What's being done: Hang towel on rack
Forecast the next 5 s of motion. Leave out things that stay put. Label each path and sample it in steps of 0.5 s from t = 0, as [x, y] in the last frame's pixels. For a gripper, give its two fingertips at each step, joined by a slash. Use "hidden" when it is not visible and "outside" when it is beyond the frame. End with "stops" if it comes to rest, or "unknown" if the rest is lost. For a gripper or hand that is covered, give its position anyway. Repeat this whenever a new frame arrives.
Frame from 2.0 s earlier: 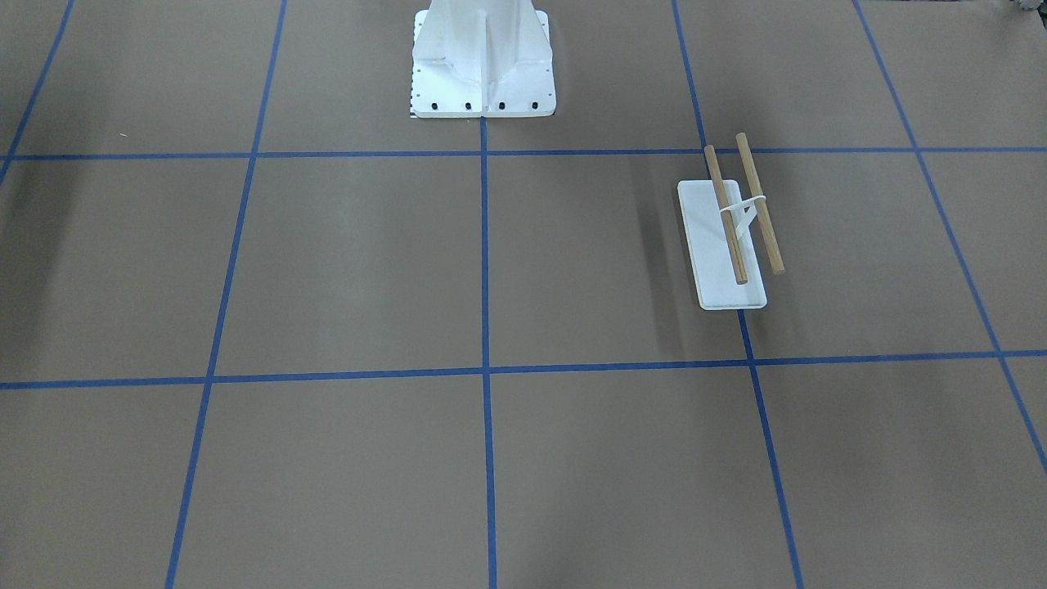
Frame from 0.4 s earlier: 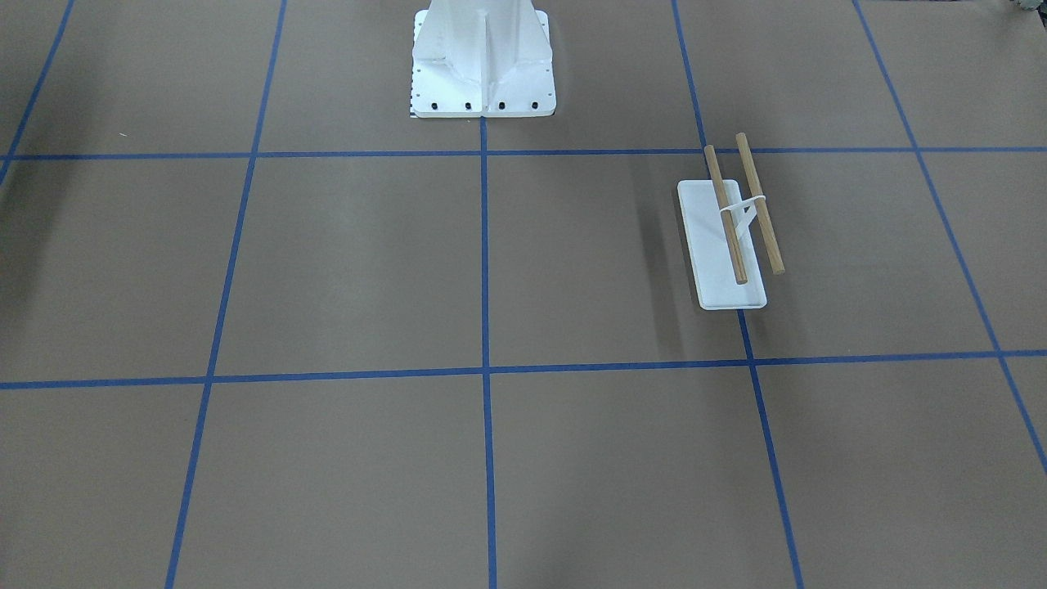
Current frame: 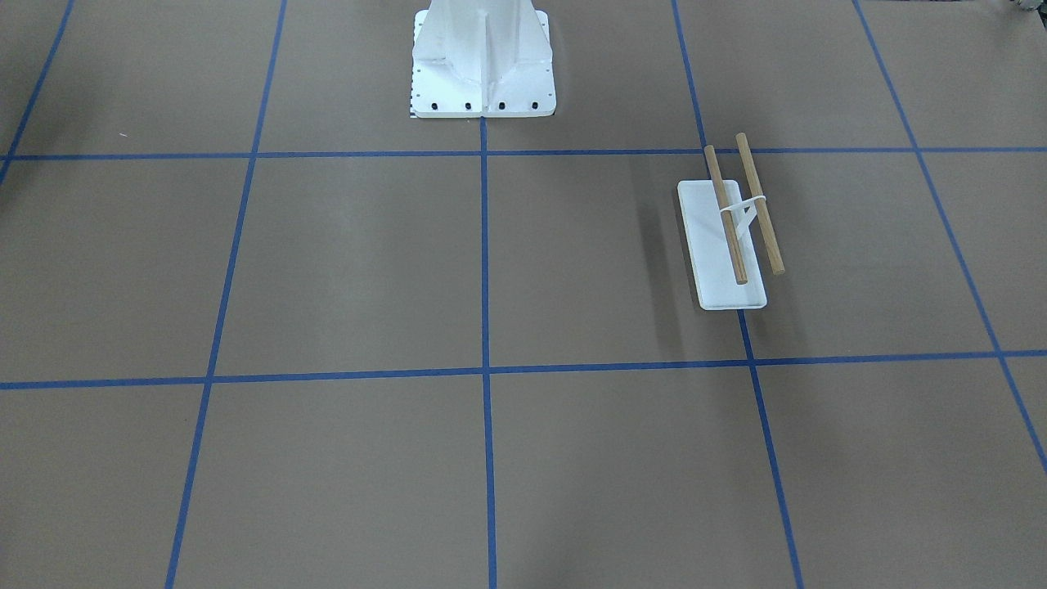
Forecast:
robot's right gripper: outside outside outside outside outside outside outside outside outside outside [169, 299]/[169, 299]

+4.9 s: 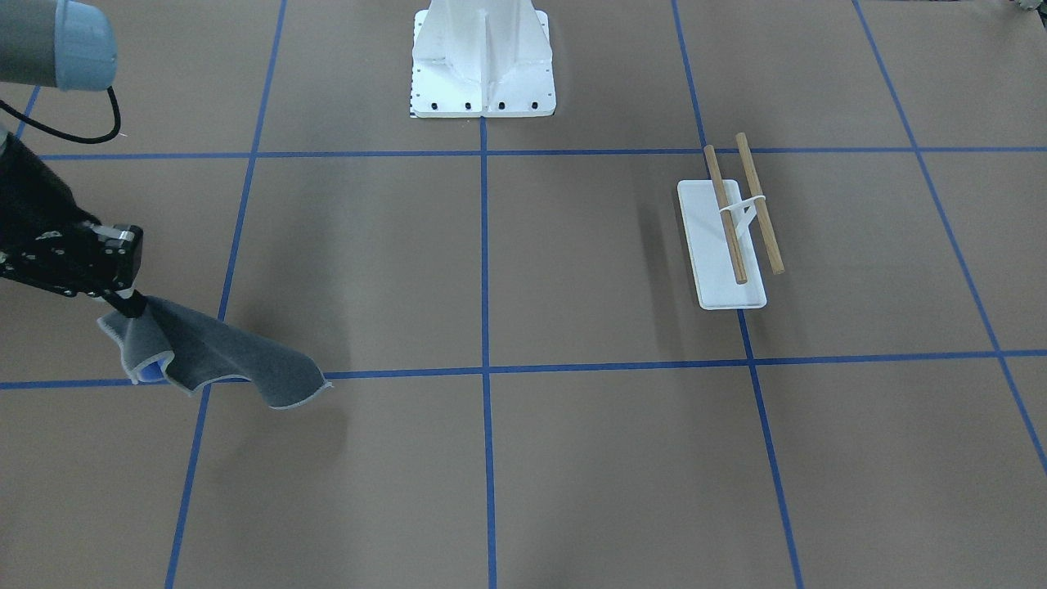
blue and grey towel: [209, 353] [284, 296] [350, 261] [409, 234] [448, 224] [473, 225] [483, 232] [488, 235] [490, 239] [497, 246] [507, 260]
robot's left gripper: outside outside/[1014, 224] [888, 260]/[843, 242] [711, 274]/[662, 258] [613, 245]/[566, 233] [566, 227]/[523, 217] [533, 216]/[496, 208] [520, 215]/[494, 209] [506, 213]/[505, 213] [506, 208]/[505, 208] [520, 219]/[519, 219]
robot's right gripper: [139, 311]/[139, 311] [252, 258]/[252, 258] [330, 206]/[330, 207] [403, 185]/[402, 185] [445, 174]/[445, 174] [476, 171]/[476, 172] [486, 182]/[486, 182] [492, 182]/[492, 182] [491, 185]/[490, 185] [492, 182]/[474, 190] [469, 168]/[404, 198]

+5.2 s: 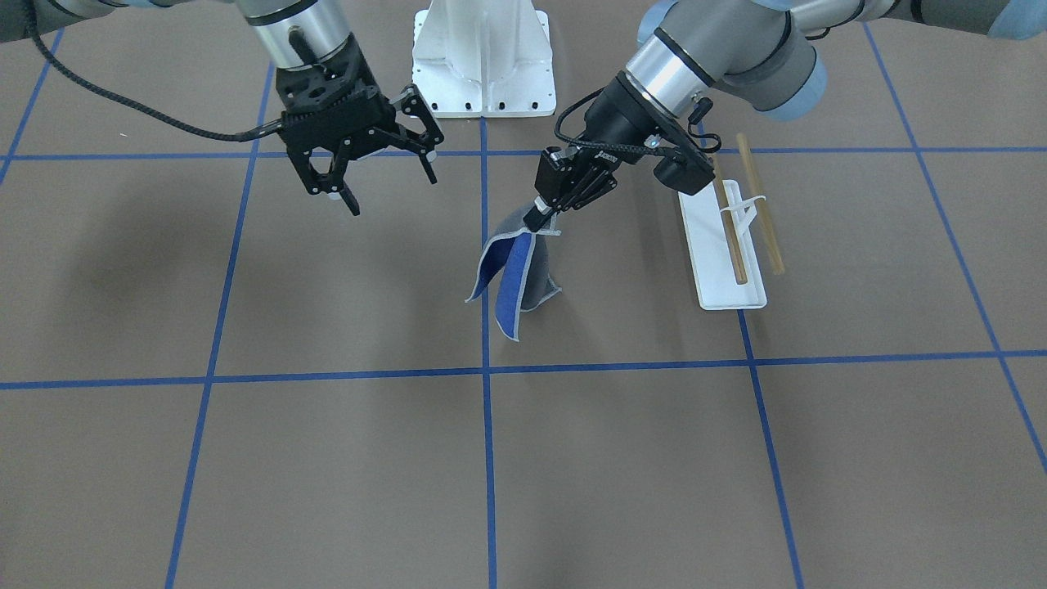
blue and grey towel: [515, 272] [611, 279] [702, 285] [717, 257] [732, 229] [738, 229] [742, 235] stops
robot's left gripper: [532, 226]/[531, 226] [632, 243]/[631, 243] [740, 252]/[739, 251] [783, 209]/[782, 209] [801, 185]/[800, 184] [858, 206]/[857, 205] [922, 223]/[885, 211] [994, 240]/[939, 224] outside outside outside
robot's right gripper: [432, 182]/[362, 211] [291, 275]/[214, 294] [181, 323]/[99, 338] [150, 324]/[67, 339] [143, 324]/[60, 338] [112, 323]/[27, 337] [40, 317]/outside outside outside outside outside

